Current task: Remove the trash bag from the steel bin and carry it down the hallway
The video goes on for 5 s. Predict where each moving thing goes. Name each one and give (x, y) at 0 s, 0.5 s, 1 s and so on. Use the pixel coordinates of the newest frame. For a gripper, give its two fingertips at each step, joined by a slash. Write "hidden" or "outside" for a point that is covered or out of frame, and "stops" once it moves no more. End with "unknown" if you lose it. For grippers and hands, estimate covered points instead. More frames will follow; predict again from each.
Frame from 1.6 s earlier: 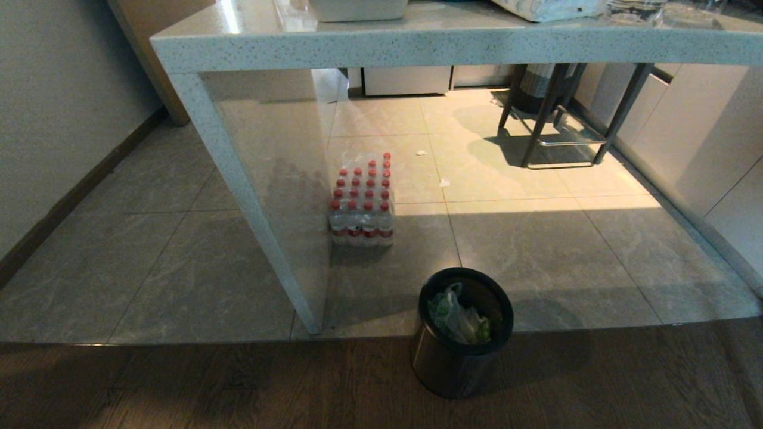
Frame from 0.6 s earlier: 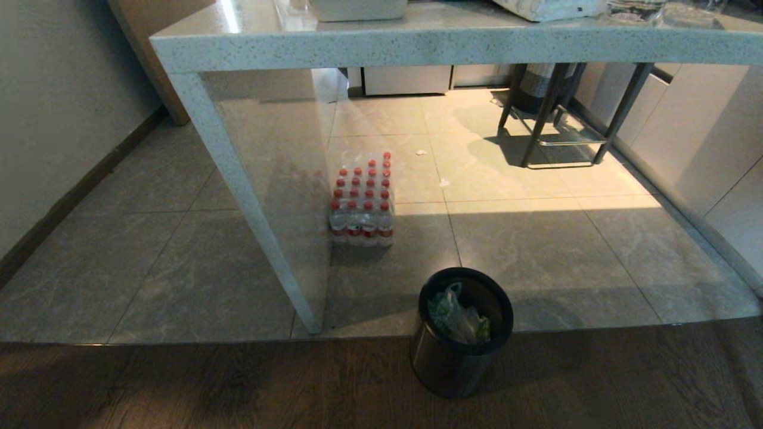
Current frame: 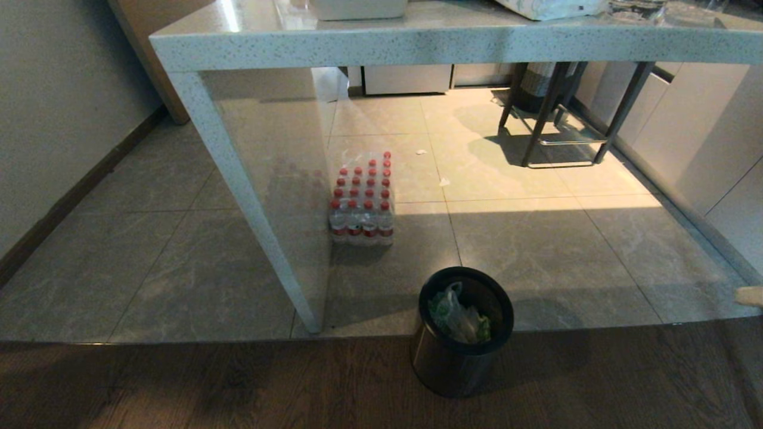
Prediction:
steel bin outer shell with black rim: (461, 331) (461, 331) (461, 331) (461, 331) (461, 331) (463, 331) (465, 331) (468, 330) (471, 328) (480, 313) (491, 292)
robot's right gripper: (735, 288)/(737, 289) (562, 273)/(563, 273) (514, 300)/(541, 298) (489, 304)/(527, 300) (485, 314)/(527, 309) (492, 313)/(515, 310) (500, 312)/(508, 311) (503, 302)/(511, 301) (508, 296)/(516, 295) (514, 267)/(523, 266) (539, 238)/(549, 237)

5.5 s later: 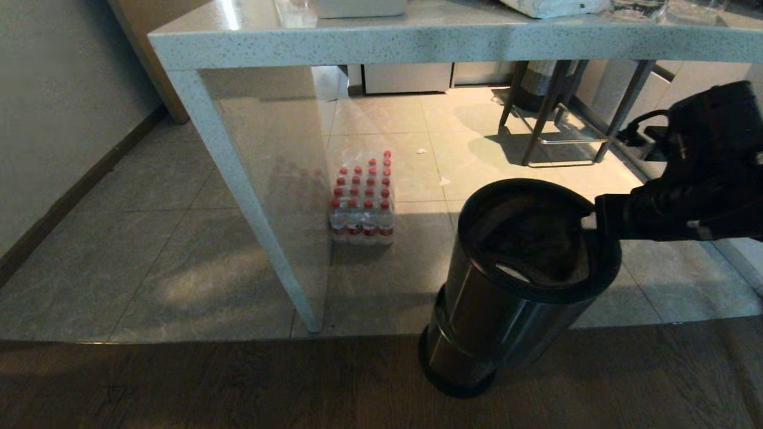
steel bin outer shell with black rim: (529, 271) (589, 259) (595, 262) (598, 265) (575, 288) (582, 311) (598, 327) (613, 339) (624, 349) (636, 358) (637, 362)
robot's right gripper: (584, 217)/(595, 217) (658, 207)/(673, 208) (748, 221)/outside (686, 231)/(698, 235) (623, 260)/(633, 262) (625, 281)/(635, 284) (651, 305)/(661, 309) (661, 316)/(671, 320) (658, 324)/(668, 328) (662, 318)/(701, 334) (693, 303)/(744, 323)

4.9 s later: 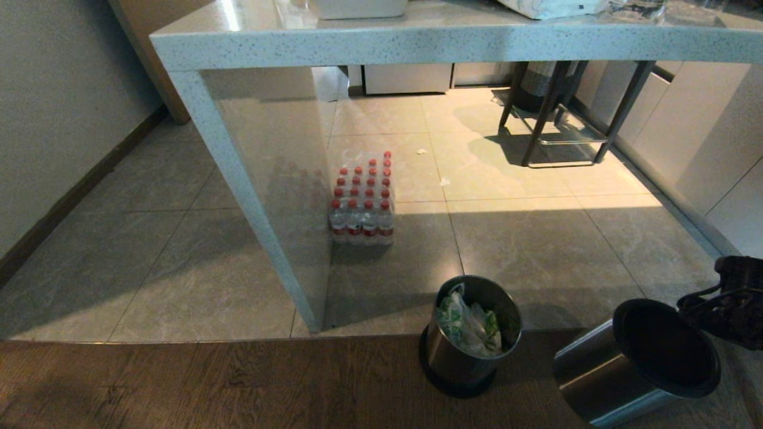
steel bin outer shell with black rim: (637, 362) (637, 362) (637, 362) (637, 362) (637, 362) (637, 362) (637, 362) (637, 362) (643, 354) (649, 343) (650, 342)
white trash bag with green print: (469, 325) (469, 325) (469, 325) (469, 325) (469, 325) (469, 325) (469, 325) (469, 325) (472, 318) (475, 311) (476, 311)
robot's right gripper: (684, 308)/(737, 329) (685, 282)/(708, 288) (569, 281)/(570, 281) (507, 283)/(508, 283) (481, 301)/(482, 301) (472, 304)/(473, 304) (470, 301)/(471, 301) (470, 301)/(472, 301) (472, 304)/(473, 304) (473, 307)/(474, 307) (467, 298)/(483, 296)

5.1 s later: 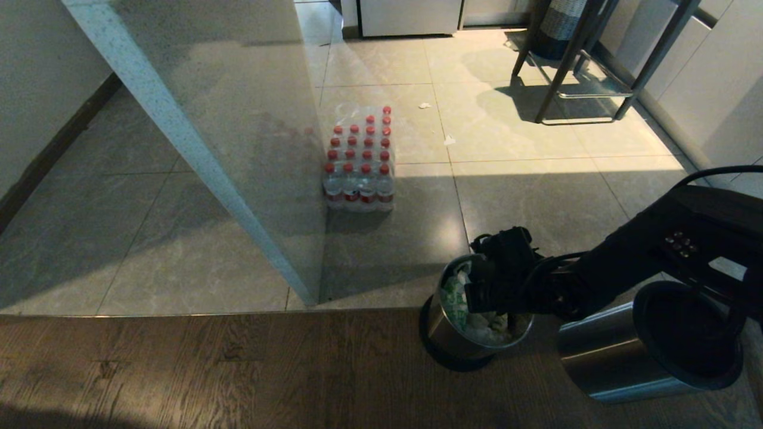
white trash bag with green print: (476, 311) (476, 311) (476, 311) (476, 311) (476, 311) (477, 311) (482, 307) (489, 299) (510, 288) (511, 304) (502, 304)
robot's right gripper: (465, 295)/(484, 292) (451, 282)/(485, 278) (446, 296)/(485, 291) (446, 302)/(487, 296) (452, 308)/(493, 299) (465, 303)/(479, 300) (472, 295)/(473, 294) (497, 271)/(498, 271) (541, 261)/(543, 261) (538, 309)/(539, 309) (503, 323)/(504, 323)

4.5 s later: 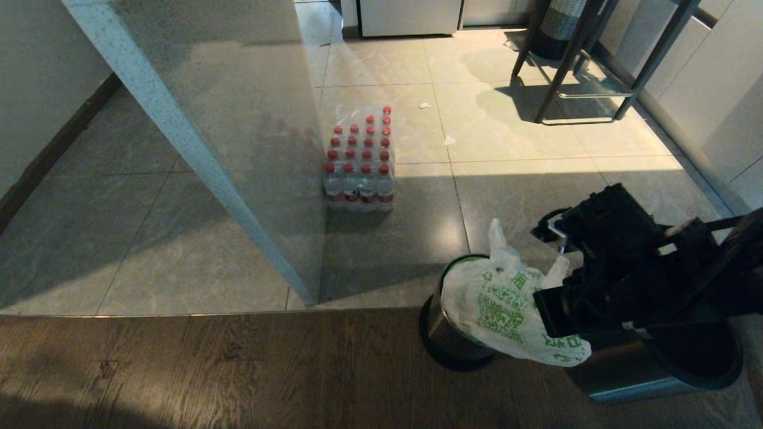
white trash bag with green print: (511, 304) (503, 304) (494, 304) (486, 305) (482, 310) stops
robot's right gripper: (540, 308)/(542, 308) (505, 323)/(506, 323) (487, 326)/(514, 318) (465, 309)/(507, 297) (450, 308)/(492, 287) (455, 314)/(497, 293) (451, 319)/(493, 299) (447, 328)/(488, 307) (448, 324)/(489, 304) (454, 314)/(496, 297) (451, 314)/(492, 297)

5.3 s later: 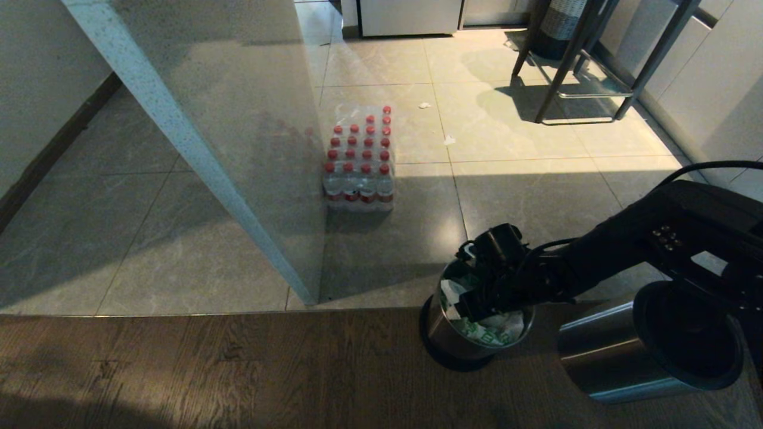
robot's right gripper: (448, 314)/(488, 297) (445, 314)/(484, 298) (456, 320)/(493, 297) (456, 320)/(493, 297) (454, 318)/(490, 295) (454, 318)/(488, 296) (458, 315)/(480, 301) (453, 317)/(484, 298) (460, 313)/(477, 302) (465, 306)/(466, 305) (475, 275)/(476, 275)

